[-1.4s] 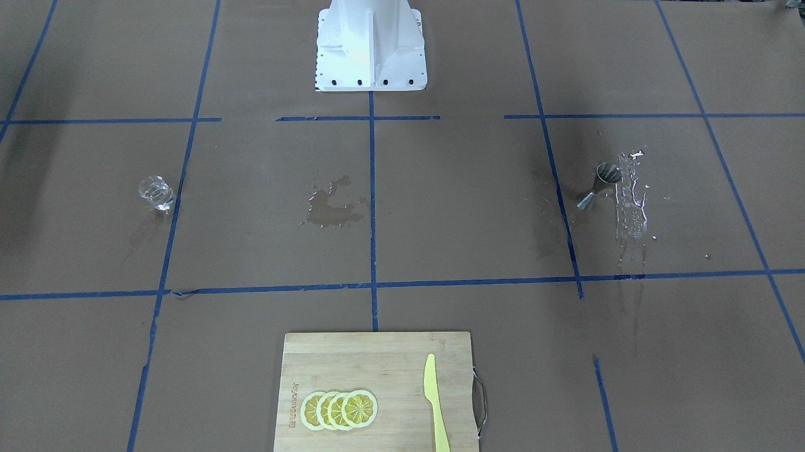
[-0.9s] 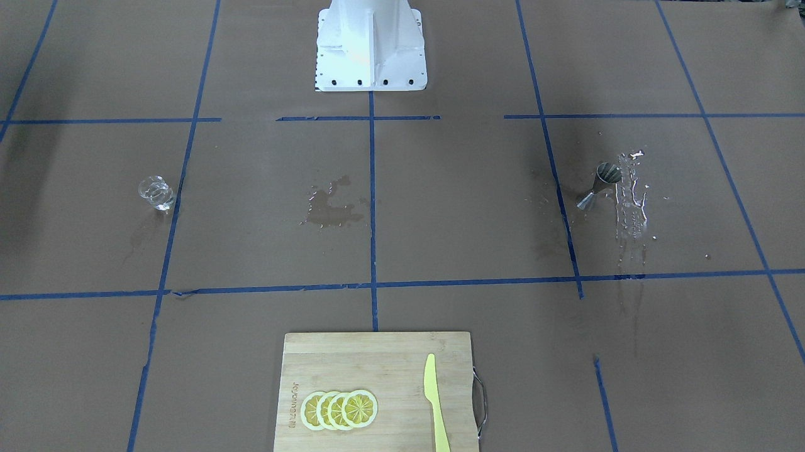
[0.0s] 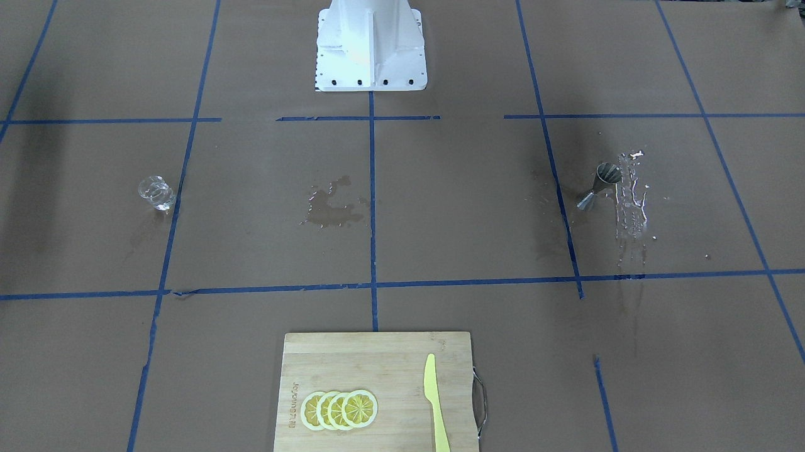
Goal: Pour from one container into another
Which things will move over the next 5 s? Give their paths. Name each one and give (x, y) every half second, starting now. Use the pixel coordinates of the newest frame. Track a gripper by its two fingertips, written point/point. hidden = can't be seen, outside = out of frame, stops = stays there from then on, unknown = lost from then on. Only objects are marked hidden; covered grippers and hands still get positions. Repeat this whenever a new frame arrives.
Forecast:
robot's left gripper: outside outside outside outside (741, 225)/(688, 201) (669, 213)/(621, 192) (643, 199)/(597, 184) (635, 192)/(590, 180) (627, 192)/(584, 182) (620, 193)/(579, 184) (616, 194)/(576, 185)

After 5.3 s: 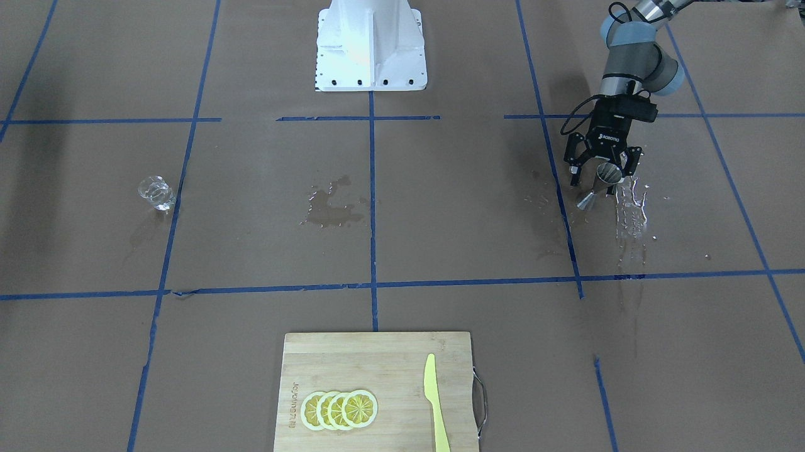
steel jigger: (600, 186) (600, 186) (600, 186) (600, 186) (600, 186) (600, 181) (601, 175) (584, 169) (543, 163) (502, 158) (449, 163)
robot's left gripper: (609, 196)/(574, 188) (602, 198)/(581, 193) (603, 198)/(582, 193) (604, 198)/(582, 192) (606, 198)/(585, 193) (600, 198)/(591, 195) (600, 191)/(591, 188) (586, 172)/(577, 168) (549, 153)/(542, 147) (506, 156)/(501, 148) (441, 178)/(438, 170)

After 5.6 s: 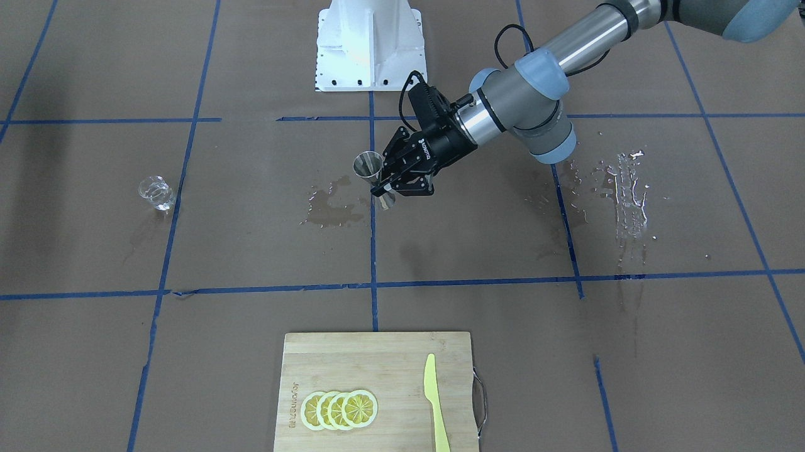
robot's right gripper: outside outside (32, 178)/outside (133, 187)/(83, 181) (161, 189)/(112, 182) (166, 192)/(118, 185) (167, 195)/(121, 189) (173, 196)/(127, 190) (177, 201)/(132, 195) (176, 203)/(132, 197) (172, 206)/(142, 202)

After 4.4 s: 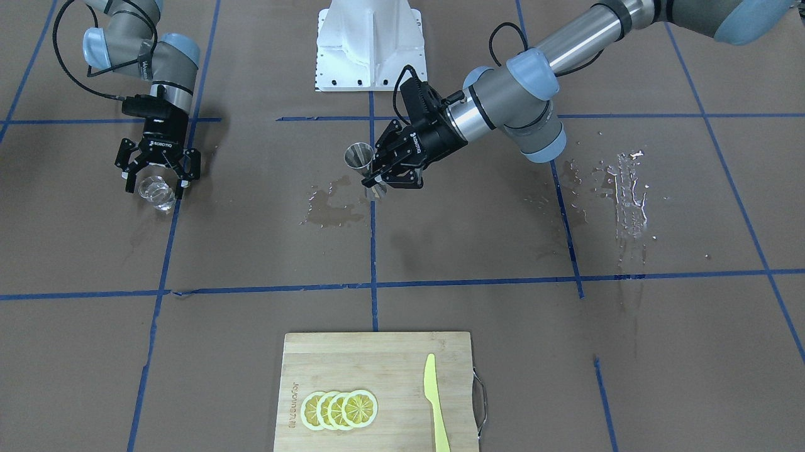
small clear glass cup: (157, 193) (157, 193) (158, 193) (159, 192) (160, 191) (181, 189) (202, 188) (239, 179) (275, 169) (291, 162) (307, 156)
robot's right gripper: (177, 203)/(132, 197) (174, 205)/(140, 201) (171, 206)/(147, 202) (173, 202)/(148, 199) (174, 207)/(146, 204) (182, 217)/(152, 215) (218, 211)/(185, 210) (255, 198)/(222, 198) (296, 188)/(264, 187) (313, 179)/(283, 178) (327, 171)/(298, 170)

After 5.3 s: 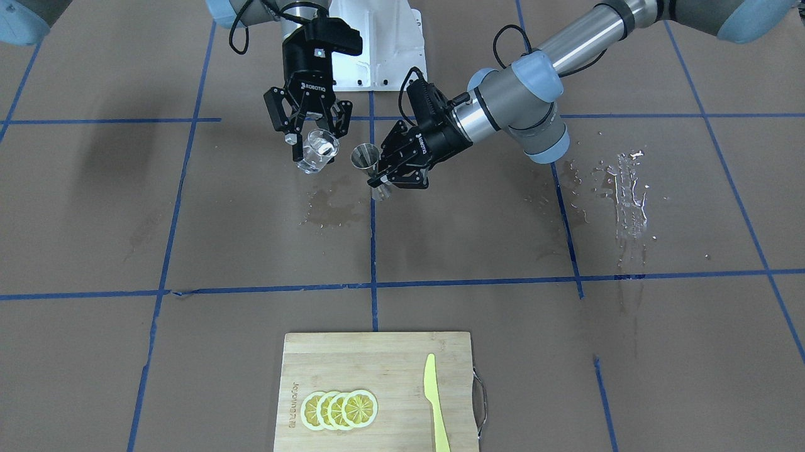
small clear glass cup: (317, 152) (322, 151) (324, 151) (328, 150) (331, 149) stops
robot's right gripper: (330, 170)/(302, 168) (334, 169)/(308, 167) (336, 169)/(311, 167) (341, 169)/(316, 166) (344, 167)/(320, 164) (340, 168)/(320, 161) stops

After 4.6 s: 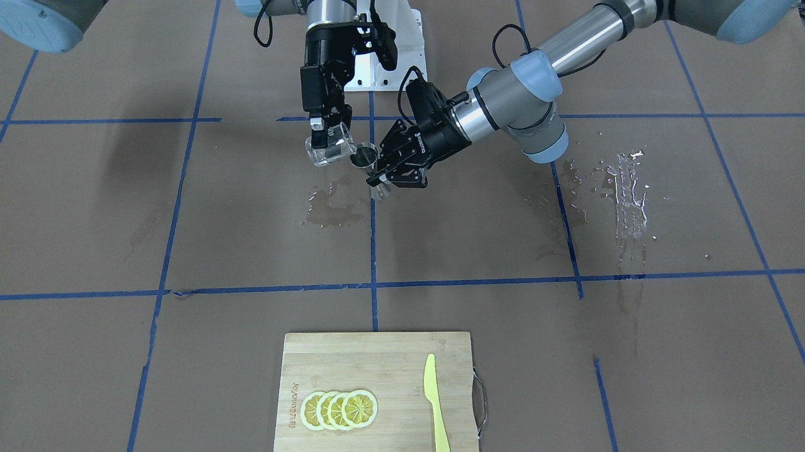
steel jigger: (372, 171) (372, 171) (372, 171) (381, 171) (401, 173) (421, 174) (462, 168) (520, 157) (578, 147) (600, 143) (605, 143)
small clear glass cup: (331, 147) (332, 142) (334, 137) (330, 136) (320, 141) (309, 146) (304, 149) stops
robot's left gripper: (368, 184)/(366, 175) (369, 184)/(366, 175) (369, 184)/(367, 175) (369, 184)/(367, 175) (375, 185)/(372, 176) (409, 185)/(405, 176) (452, 188)/(448, 179) (504, 170)/(499, 161) (567, 161)/(560, 153) (608, 157)/(600, 149) (595, 154)/(586, 148)
robot's right gripper: (334, 167)/(322, 157) (342, 164)/(323, 157) (344, 162)/(322, 157) (343, 155)/(318, 151) (329, 163)/(300, 161) (319, 170)/(290, 167) (315, 172)/(287, 169) stops

